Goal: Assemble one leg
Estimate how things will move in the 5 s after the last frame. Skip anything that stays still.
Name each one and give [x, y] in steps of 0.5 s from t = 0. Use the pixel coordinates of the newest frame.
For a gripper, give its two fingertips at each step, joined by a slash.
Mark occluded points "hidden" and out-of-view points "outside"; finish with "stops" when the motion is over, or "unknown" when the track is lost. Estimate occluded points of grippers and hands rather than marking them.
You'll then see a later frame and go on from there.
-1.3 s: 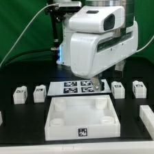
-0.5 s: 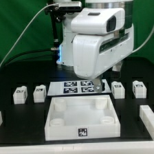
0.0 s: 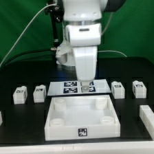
white square tabletop: [82, 117] [82, 117] [82, 118] [82, 118] [95, 121] [107, 124] [113, 126] stops
gripper: [85, 90]/[83, 81] [80, 107]/[79, 96] [79, 104]/[79, 99] [79, 102]/[79, 101] [79, 102]/[79, 101] [100, 108]/[100, 107] [106, 110]/[106, 109] [106, 113]/[105, 107] [107, 116]/[104, 104] [107, 116]/[104, 104] [122, 87]/[131, 78]

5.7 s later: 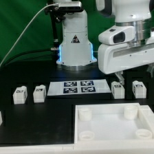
white table leg with tags: [139, 90] [139, 90] [139, 90] [139, 90] [139, 90] [139, 90] [140, 90] [139, 85] [139, 80] [138, 69] [134, 63]
gripper: [127, 83]/[148, 78] [131, 83]/[153, 79] [131, 83]/[153, 79] [131, 82]/[153, 80] [132, 85]/[153, 84] [131, 89]/[152, 88] [135, 89]/[148, 88] [137, 89]/[146, 88] [136, 86]/[146, 85] [136, 58]/[147, 56] [130, 59]/[142, 57]

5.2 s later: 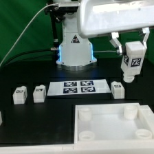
white table leg with tags: [133, 61] [137, 74] [141, 87] [143, 97] [144, 105] [145, 112] [146, 113] [146, 116] [145, 116] [143, 116] [143, 116]
gripper: [125, 53]/[139, 51] [119, 56]/[133, 54] [127, 75]/[141, 73] [137, 92]/[151, 89] [133, 99]/[147, 96] [136, 104]/[150, 101] [136, 106]/[150, 103] [135, 109]/[149, 105] [127, 111]/outside [127, 111]/outside [126, 107]/outside

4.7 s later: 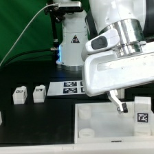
gripper: [127, 111]/outside [130, 98]/outside [130, 106]/outside [130, 112]/outside [135, 110]/[150, 105] [136, 109]/[151, 109] [147, 106]/outside [140, 105]/outside [134, 107]/outside [129, 121]/outside [135, 117]/[150, 114]

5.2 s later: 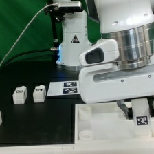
white table leg with tags: [141, 119] [142, 119] [144, 119] [145, 120] [144, 120] [144, 120] stops
gripper: [133, 117]/[149, 116] [131, 114]/[142, 118] [130, 112]/[145, 118] [132, 110]/outside [134, 118]/outside [137, 116]/[153, 114] [137, 114]/[148, 118] [141, 112]/[150, 118] [130, 115]/outside [126, 114]/outside [136, 111]/[152, 111]

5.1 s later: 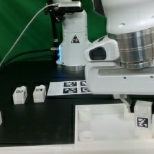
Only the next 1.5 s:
white square tabletop: [114, 126] [113, 123] [112, 120] [111, 126]
gripper: [137, 111]/[153, 112] [145, 109]/[150, 117] [147, 109]/[146, 117] outside

